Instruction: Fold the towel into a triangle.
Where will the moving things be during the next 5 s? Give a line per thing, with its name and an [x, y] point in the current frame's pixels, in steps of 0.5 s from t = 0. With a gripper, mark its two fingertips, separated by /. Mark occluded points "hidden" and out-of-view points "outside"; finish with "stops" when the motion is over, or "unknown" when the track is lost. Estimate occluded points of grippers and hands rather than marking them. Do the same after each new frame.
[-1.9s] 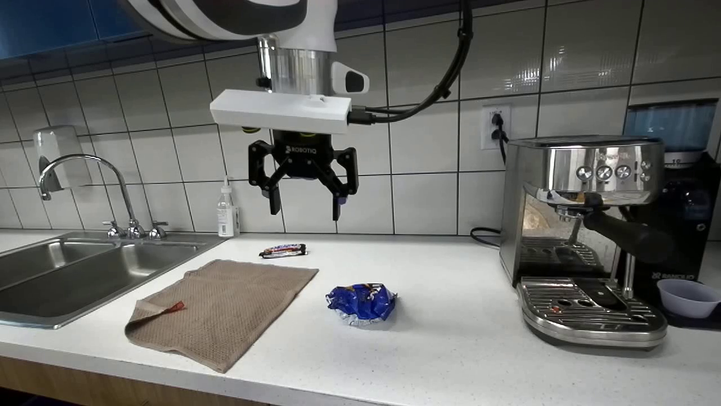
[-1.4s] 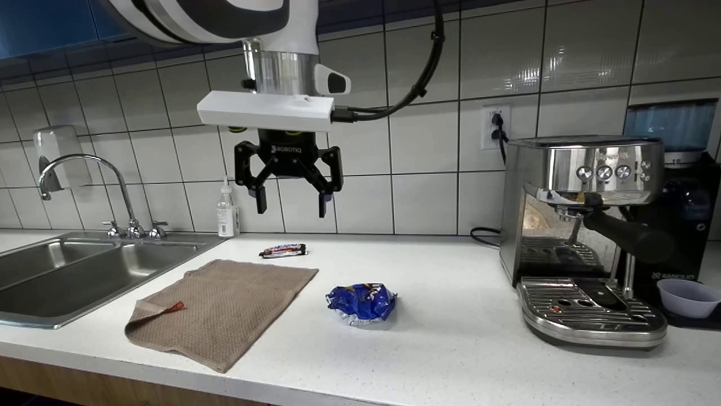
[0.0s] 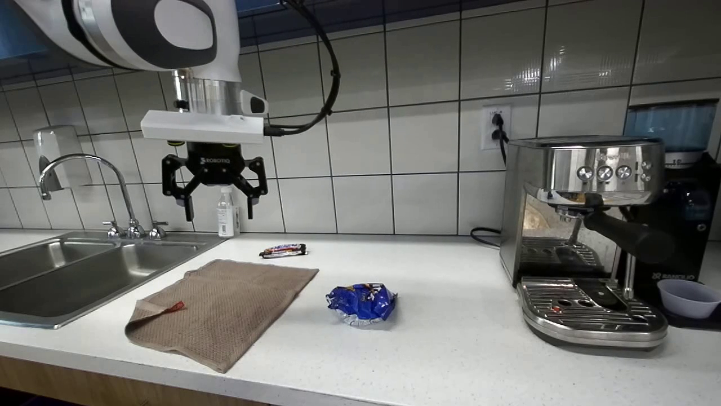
gripper: [250, 217]/[195, 220] [224, 218]/[168, 223] [195, 223]/[138, 229] [171, 237]/[112, 245] [161, 252]/[104, 260] [155, 264]/[100, 272] [154, 277]/[100, 285] [159, 290]/[106, 298] [162, 302]/[109, 310] [163, 308]/[111, 315] [167, 308]/[117, 315]

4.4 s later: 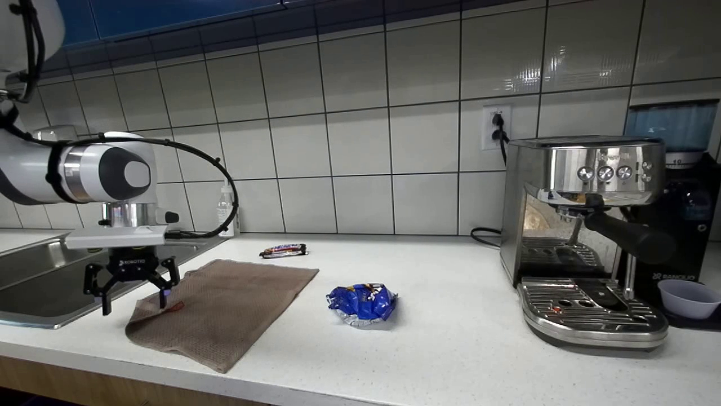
brown towel: [222, 310] [222, 310] [222, 310] [222, 310] [214, 313] [205, 315] stops
gripper: [162, 307]/[110, 314] [166, 308]/[116, 315] [169, 308]/[120, 314] [169, 309]/[121, 314] [164, 312]/[130, 316] [149, 314]/[143, 315] [150, 314]/[145, 314] [153, 313]/[148, 314] [157, 311]/[152, 311] [160, 302]/[155, 303] [164, 295]/[160, 295]

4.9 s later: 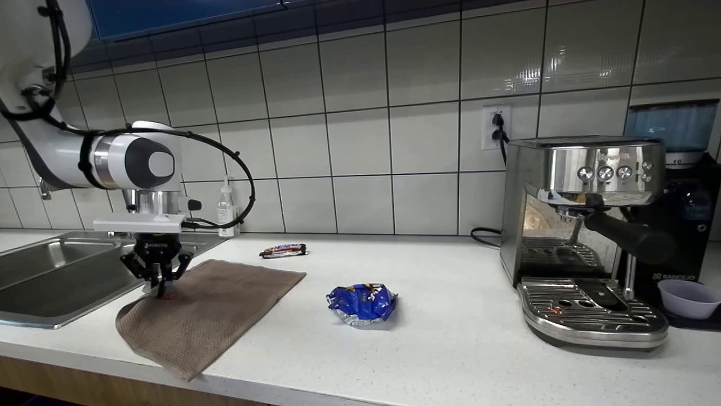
brown towel: [205, 314] [206, 314] [208, 314] [211, 314] [214, 314] [217, 313] [223, 312] [228, 311] [231, 312] stops
gripper: [162, 296]/[158, 297] [172, 290]/[167, 290] [182, 285]/[178, 285] [191, 281]/[186, 281] [199, 280]/[195, 280] [210, 276]/[206, 276] [221, 272]/[217, 272] [231, 269]/[227, 270] [243, 271]/[238, 272] [251, 275]/[247, 276] [261, 275]/[257, 276]

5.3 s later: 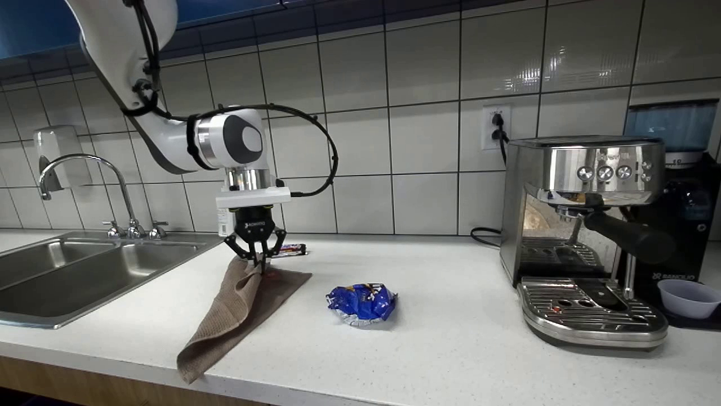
gripper: [264, 275]/[259, 276] [267, 274]/[263, 275] [279, 270]/[257, 274] [287, 263]/[249, 269] [285, 262]/[247, 268] [282, 258]/[243, 264] [276, 258]/[236, 264] [267, 262]/[224, 268] [256, 271]/[211, 276] [246, 280]/[199, 285] [241, 286]/[192, 289]

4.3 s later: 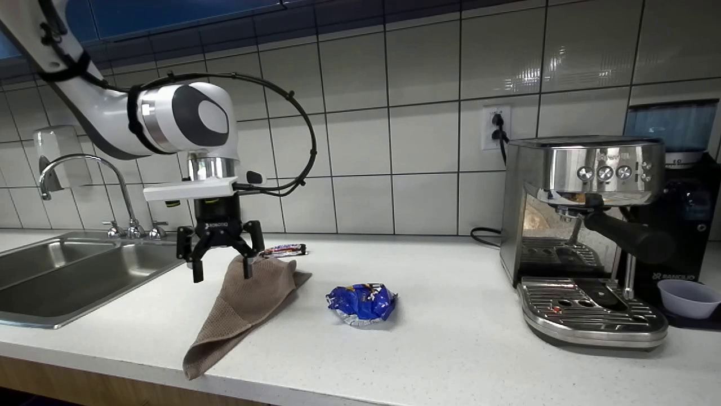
gripper: [248, 278]/[202, 282] [244, 284]/[195, 288] [227, 292]/[180, 291] [208, 310]/[165, 304] [195, 327]/[158, 315] [187, 344]/[156, 327] [190, 346]/[163, 326] [191, 351]/[167, 328] [192, 356]/[170, 332] [190, 361]/[172, 338] [185, 361]/[179, 352]

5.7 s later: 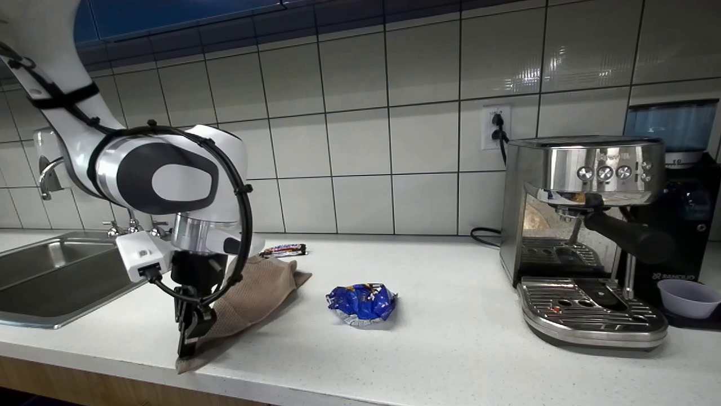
brown towel: [240, 307] [244, 302] [247, 297] [250, 293] [250, 289] [250, 284] [250, 280] [248, 276] [245, 273] stops
gripper: [186, 355]/[186, 355] [196, 338]/[196, 337] [204, 316]/[204, 316] [208, 297]/[207, 297] [208, 280]/[208, 280] [206, 267]/[205, 266] [206, 255]/[205, 255] [203, 247]/[203, 247] [200, 242]/[199, 242] stops

